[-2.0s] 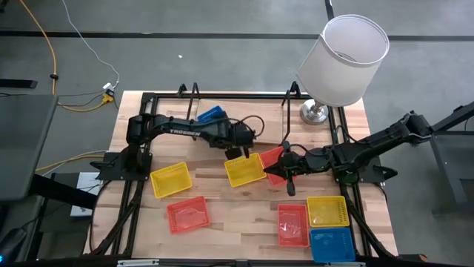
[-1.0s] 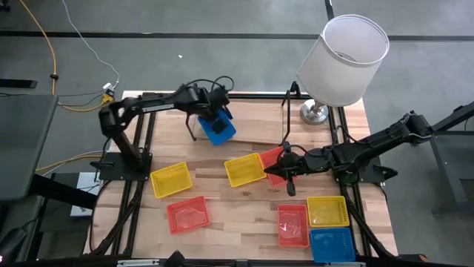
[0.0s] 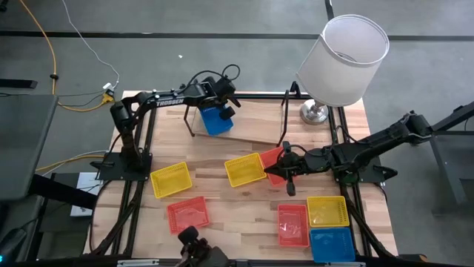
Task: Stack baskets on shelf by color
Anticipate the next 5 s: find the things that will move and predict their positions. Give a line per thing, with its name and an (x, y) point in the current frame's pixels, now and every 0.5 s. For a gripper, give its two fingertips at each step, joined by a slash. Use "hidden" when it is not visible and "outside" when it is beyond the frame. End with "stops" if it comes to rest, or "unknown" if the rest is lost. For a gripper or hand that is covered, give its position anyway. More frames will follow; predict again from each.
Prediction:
robot's left gripper: (222, 98)/(222, 98) (234, 115)/(234, 115) (233, 121)/(233, 121) (227, 129)/(227, 129) (220, 147)/(220, 147) (199, 182)/(199, 182) (200, 188)/(200, 188) (204, 190)/(204, 190) stops
robot's right gripper: (264, 171)/(264, 171) (264, 168)/(264, 168) (264, 169)/(264, 169) (264, 169)/(264, 169) (264, 169)/(264, 169) (265, 175)/(265, 175) (282, 209)/(282, 204) (316, 259)/(321, 255) (311, 252)/(316, 250) (310, 250)/(316, 248) (314, 254)/(315, 254)

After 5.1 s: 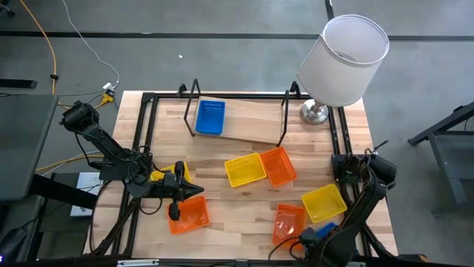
blue plastic basket: (328, 243) (293, 232) (241, 153) (210, 109) (211, 112) (212, 113) (211, 114) stops
robot's left gripper: (204, 190)/(204, 190) (199, 193)/(199, 193) (186, 195)/(186, 195) (181, 203)/(181, 203) (181, 203)/(181, 203) (181, 203)/(181, 203) (181, 203)/(181, 203) (181, 203)/(181, 203) (182, 201)/(182, 201) (182, 201)/(182, 201) (187, 194)/(187, 194)
robot's right gripper: (314, 258)/(314, 258) (291, 253)/(291, 253) (225, 163)/(225, 163) (214, 130)/(214, 130) (214, 128)/(214, 128) (213, 130)/(213, 130) (214, 127)/(214, 127) (215, 128)/(216, 123) (243, 156)/(243, 150) (263, 163)/(264, 157) (298, 195)/(301, 191)

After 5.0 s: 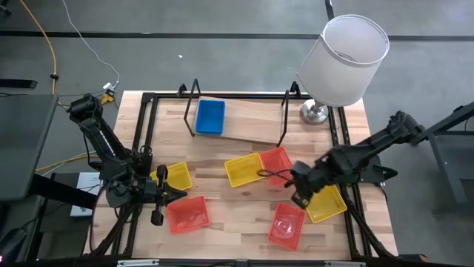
yellow plastic basket: (324, 203) (324, 203) (324, 203) (317, 199) (306, 191) (268, 170) (247, 133) (242, 124) (240, 123) stops
robot's right gripper: (298, 195)/(301, 191) (331, 200)/(337, 197) (336, 195)/(341, 193) (338, 194)/(339, 193) (333, 182)/(333, 182) (284, 154)/(284, 154) (248, 115)/(248, 115) (244, 108)/(244, 108) (238, 105)/(238, 105) (239, 106)/(240, 101) (251, 137)/(251, 131)

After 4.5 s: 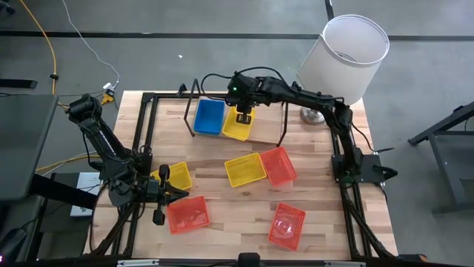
robot's right gripper: (239, 106)/(240, 101) (251, 137)/(251, 131) (263, 167)/(262, 160) (260, 171)/(261, 165) (252, 184)/(255, 180) (233, 171)/(233, 171) (227, 179)/(227, 179) (236, 190)/(236, 190) (251, 167)/(251, 166) (248, 163)/(253, 155) (249, 165)/(255, 157)

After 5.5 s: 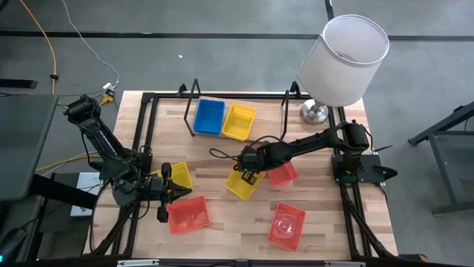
yellow plastic basket: (245, 179) (233, 173) (239, 118) (241, 112) (241, 117) (242, 122) stops
robot's right gripper: (252, 164)/(253, 163) (236, 151)/(236, 151) (243, 93)/(243, 93) (247, 94)/(247, 94) (246, 100)/(246, 100) (244, 105)/(244, 105) (243, 105)/(245, 99) (258, 117)/(259, 113) (265, 124)/(265, 124) (259, 130)/(259, 130) (253, 124)/(253, 124)

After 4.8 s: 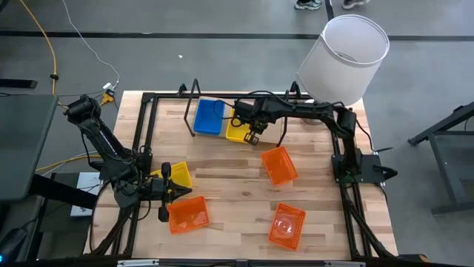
yellow plastic basket: (171, 180) (171, 180) (171, 180) (171, 180) (171, 180) (171, 180) (171, 180) (187, 178) (218, 141) (232, 126) (236, 123)
robot's left gripper: (192, 191)/(192, 191) (192, 191)/(192, 191) (192, 191)/(192, 191) (192, 191)/(192, 191) (192, 187)/(192, 187) (188, 173)/(187, 176) (191, 168)/(186, 176) (194, 164)/(194, 165) (216, 125)/(215, 125) (231, 105)/(231, 105) (235, 105)/(235, 105)
robot's right gripper: (257, 128)/(257, 128) (260, 119)/(260, 119) (257, 143)/(257, 143) (231, 174)/(231, 174) (238, 178)/(238, 178) (244, 182)/(244, 182) (247, 182)/(247, 182) (253, 186)/(253, 186) (268, 179)/(268, 179) (276, 178)/(276, 178) (276, 177)/(276, 177)

